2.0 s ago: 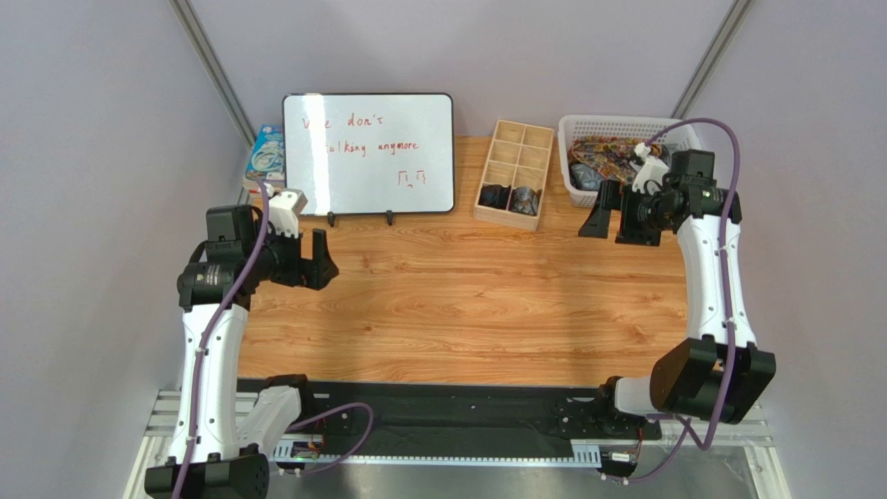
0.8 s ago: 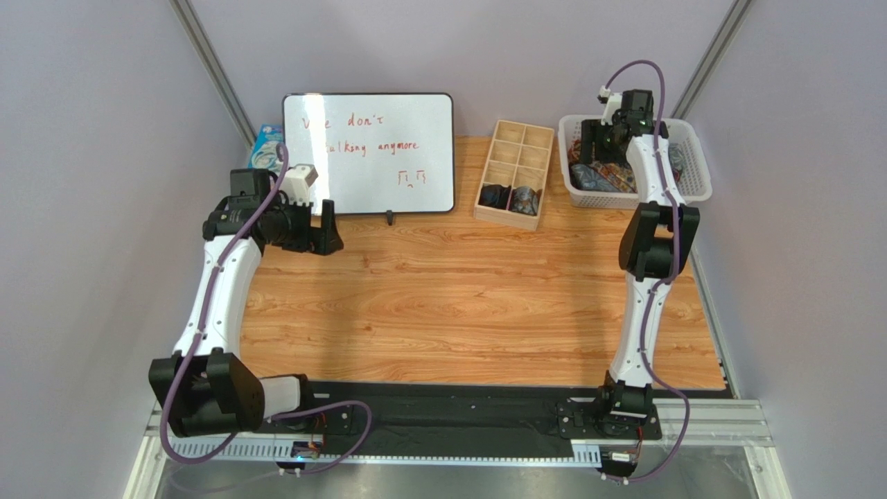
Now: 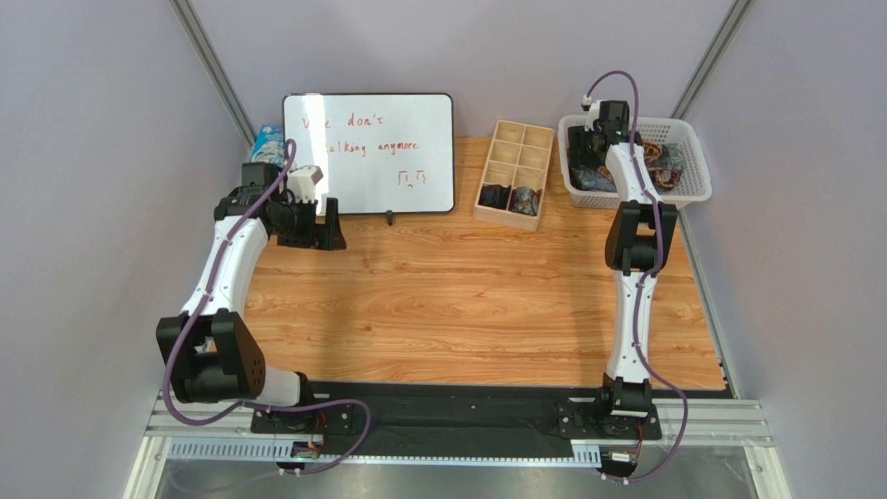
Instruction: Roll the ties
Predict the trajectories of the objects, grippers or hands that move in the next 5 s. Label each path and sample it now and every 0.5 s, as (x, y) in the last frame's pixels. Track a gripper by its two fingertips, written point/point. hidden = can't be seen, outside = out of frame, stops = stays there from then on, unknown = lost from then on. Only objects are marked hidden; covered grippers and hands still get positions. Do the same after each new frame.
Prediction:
colorful patterned tie: (626, 162) (626, 162) (626, 162) (625, 159) (656, 97) (571, 138) (468, 195) (529, 276) (537, 280) (540, 280) (530, 277)
robot's left gripper: (313, 243)/(345, 245) (317, 243)/(348, 244) (318, 242)/(349, 243) (318, 234)/(348, 235) (311, 209)/(343, 215) (304, 216)/(340, 231) (306, 225)/(341, 243) (339, 244)/(361, 270) (400, 255)/(407, 286) (431, 257)/(433, 283) (407, 291)/(407, 295)
robot's right gripper: (575, 165)/(597, 163) (582, 149)/(609, 147) (582, 155)/(604, 153) (601, 140)/(601, 140) (667, 37)/(667, 37) (575, 83)/(575, 83) (469, 155)/(469, 155) (572, 290)/(572, 290) (582, 292)/(582, 292) (584, 294)/(584, 294) (587, 283)/(595, 287)

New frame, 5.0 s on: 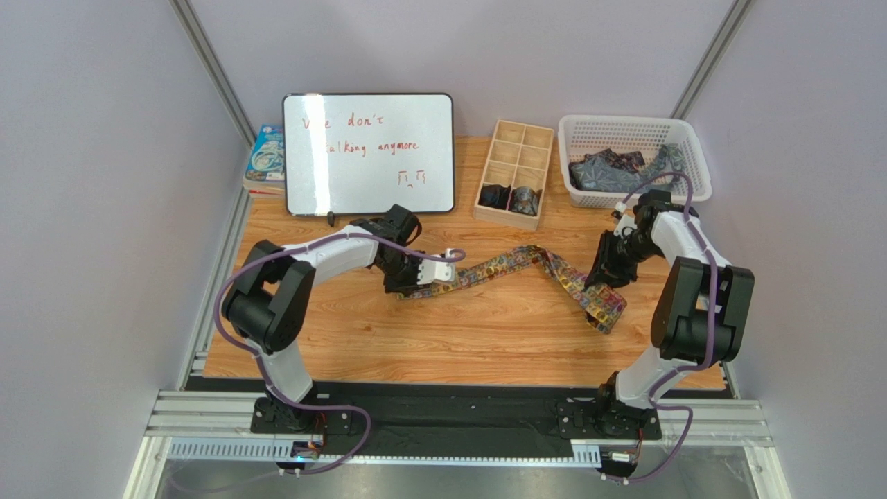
colorful patterned tie: (529, 277) (497, 288) (496, 288) (484, 284) (486, 290) stops
robot's left gripper: (409, 290)/(409, 295) (366, 299)/(366, 301) (361, 299)/(361, 302) (365, 276)/(366, 307) (370, 282)/(371, 316) (365, 296)/(365, 304) (342, 301)/(342, 301) (339, 297)/(337, 306) (342, 280)/(342, 308) (333, 298)/(334, 306) (327, 295)/(327, 295)
robot's right gripper: (586, 285)/(593, 288) (588, 279)/(623, 274) (589, 330)/(608, 309) (596, 281)/(596, 281) (576, 312)/(576, 312) (577, 294)/(577, 294) (589, 287)/(592, 284) (604, 279)/(620, 268) (593, 289)/(611, 280) (616, 302)/(616, 302) (626, 278)/(630, 273)

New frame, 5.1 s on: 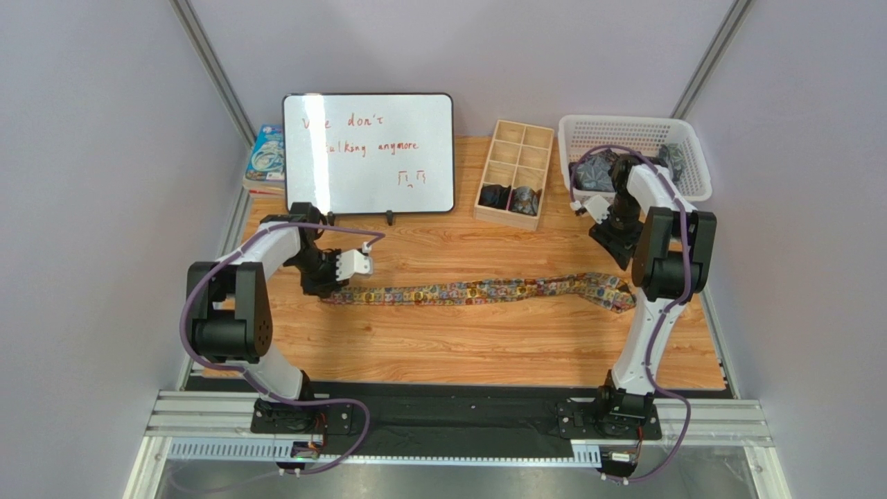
robot's left gripper: (326, 290)/(326, 297) (326, 264)/(331, 288) (310, 263)/(327, 275) (317, 280)/(331, 283) (328, 285)/(328, 285) (320, 278)/(320, 278) (321, 284)/(321, 284) (305, 253)/(327, 265) (285, 214)/(316, 225) (297, 276)/(320, 268) (311, 287)/(322, 280)
robot's right gripper: (626, 270)/(636, 260) (611, 287)/(627, 282) (614, 293)/(638, 294) (614, 299)/(622, 300) (621, 303)/(621, 303) (643, 293)/(643, 293) (647, 308)/(647, 308) (636, 262)/(661, 254) (533, 186)/(563, 171) (455, 285)/(474, 280) (482, 299)/(498, 298)

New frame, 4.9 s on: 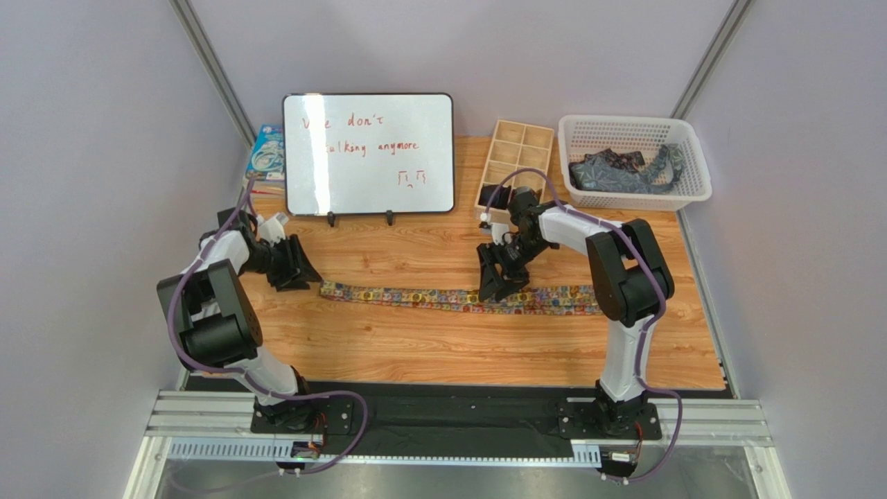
colorful patterned tie: (495, 299) (498, 295) (499, 295) (500, 295) (510, 295) (513, 295) stops
robot's left gripper: (310, 286)/(321, 279) (321, 285)/(331, 280) (326, 287)/(334, 282) (334, 284)/(334, 284) (378, 273)/(378, 273) (420, 271)/(420, 271) (429, 271)/(429, 271) (432, 271)/(432, 271) (410, 271)/(432, 260) (388, 255)/(399, 280) (404, 277)/(405, 303)
robot's right gripper: (481, 300)/(497, 299) (482, 284)/(500, 282) (478, 277)/(495, 275) (476, 276)/(493, 274) (470, 269)/(480, 271) (459, 266)/(468, 270) (436, 276)/(443, 280) (429, 279)/(436, 282) (438, 294)/(438, 294) stops

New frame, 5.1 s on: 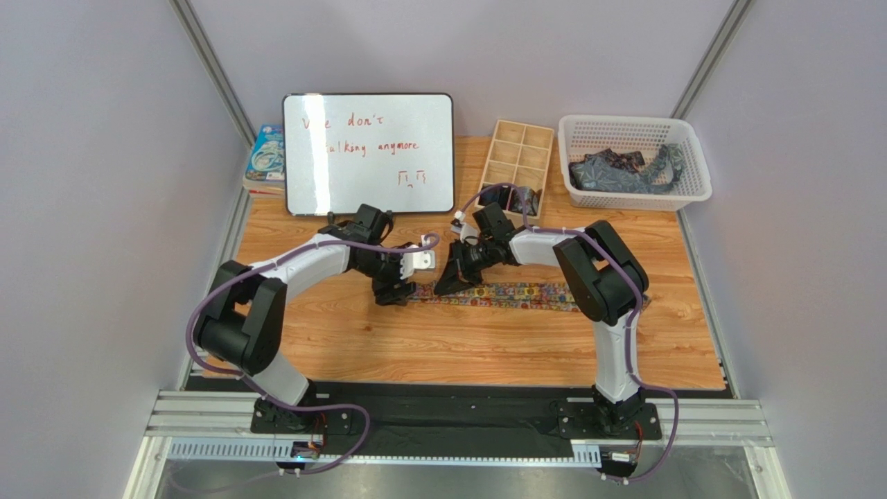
robot's left gripper: (407, 280)/(407, 304) (409, 295)/(409, 297) (409, 294)/(409, 297) (406, 286)/(406, 303) (395, 281)/(396, 300) (402, 285)/(402, 298) (421, 283)/(421, 290) (428, 287)/(427, 294) (427, 286)/(426, 298) (407, 280)/(406, 302) (406, 286)/(404, 307)

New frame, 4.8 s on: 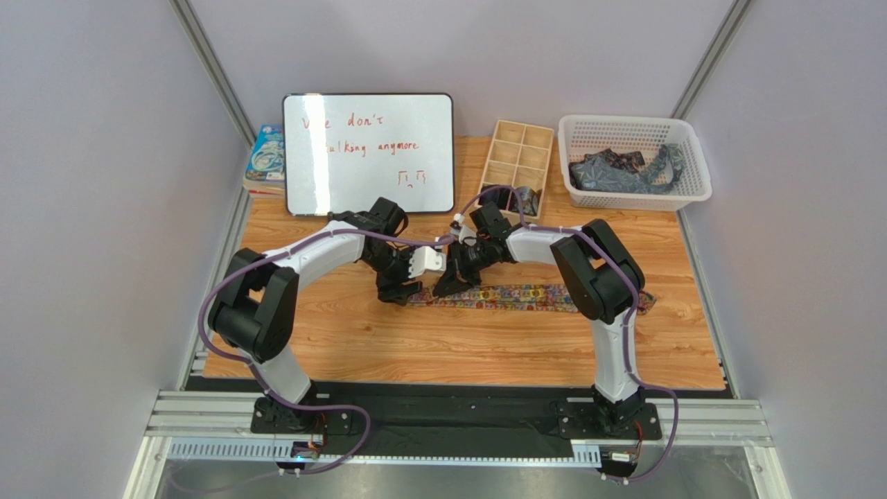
colorful patterned tie: (524, 297) (523, 297) (521, 297) (525, 299) (541, 301) (555, 302) stops
robot's left gripper: (407, 283)/(405, 305) (398, 287)/(397, 308) (389, 284)/(388, 302) (396, 287)/(394, 307) (415, 291)/(412, 316) (429, 290)/(426, 315) (433, 292)/(429, 318) (434, 300)/(431, 314) (433, 301)/(430, 314) (420, 283)/(421, 307) (420, 289)/(420, 314)
robot's right gripper: (435, 295)/(435, 295) (422, 296)/(422, 296) (423, 296)/(423, 296) (428, 301)/(428, 301) (458, 302)/(458, 302) stops

